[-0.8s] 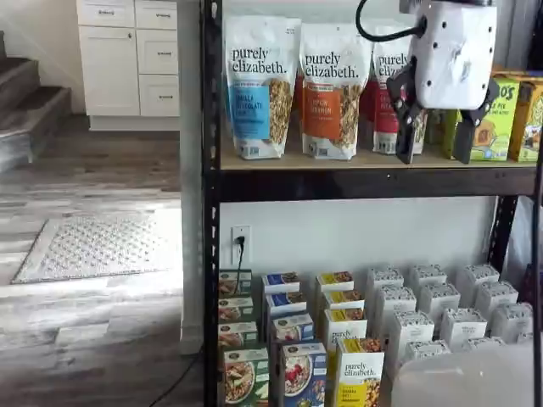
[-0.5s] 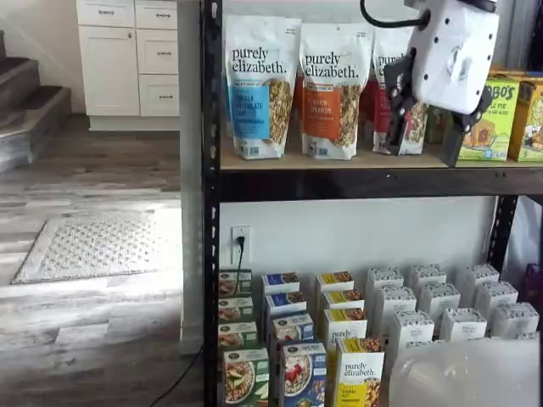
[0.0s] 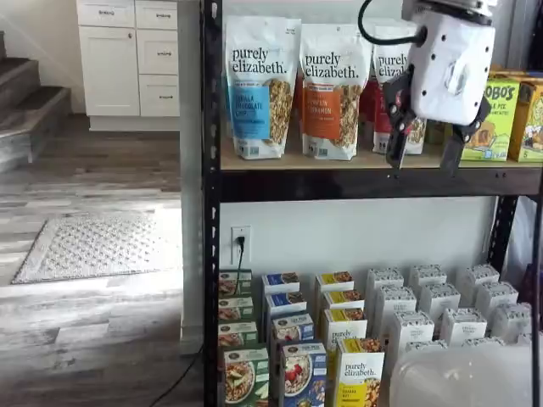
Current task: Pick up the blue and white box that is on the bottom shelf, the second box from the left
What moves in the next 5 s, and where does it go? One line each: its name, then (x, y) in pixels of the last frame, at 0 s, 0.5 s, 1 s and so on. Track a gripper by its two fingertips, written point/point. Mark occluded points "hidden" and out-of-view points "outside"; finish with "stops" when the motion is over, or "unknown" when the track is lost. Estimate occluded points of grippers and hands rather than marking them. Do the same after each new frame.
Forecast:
gripper: (394, 168)/(447, 175) (386, 196)/(439, 200) (363, 230)/(415, 232) (341, 262)/(392, 263) (326, 287)/(374, 288) (325, 299)/(372, 300) (324, 310)/(369, 312) (319, 323)/(363, 325) (310, 333)/(352, 336) (306, 339)/(346, 340) (304, 344)/(344, 343)

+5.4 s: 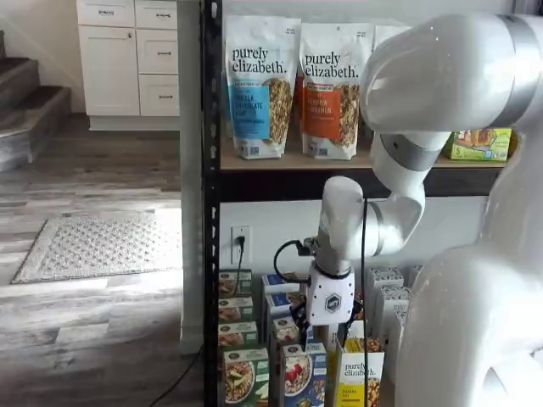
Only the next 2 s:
gripper: (303, 348)/(342, 347) (303, 354)/(342, 354) (302, 359)/(341, 357) (301, 363)/(340, 361) (300, 367)/(339, 365)

